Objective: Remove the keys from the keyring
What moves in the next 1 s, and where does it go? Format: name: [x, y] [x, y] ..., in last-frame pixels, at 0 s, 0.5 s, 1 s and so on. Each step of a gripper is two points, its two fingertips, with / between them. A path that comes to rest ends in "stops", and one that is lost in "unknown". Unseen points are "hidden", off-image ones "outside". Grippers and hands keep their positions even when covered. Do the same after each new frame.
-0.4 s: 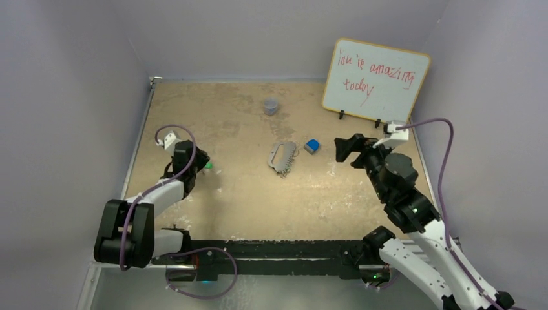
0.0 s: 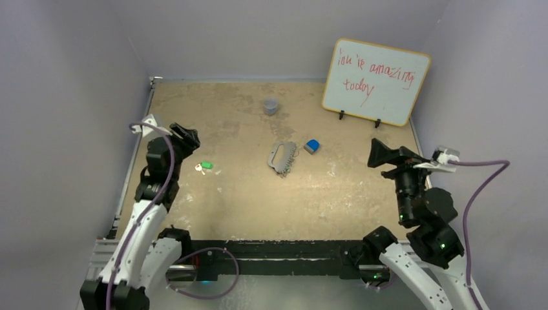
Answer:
robot's left gripper: [183, 138]/[194, 131] [134, 148]/[163, 139] [143, 160]/[171, 151]
robot's right gripper: [374, 137]/[401, 144] [397, 143]/[424, 152] [397, 147]/[425, 156]

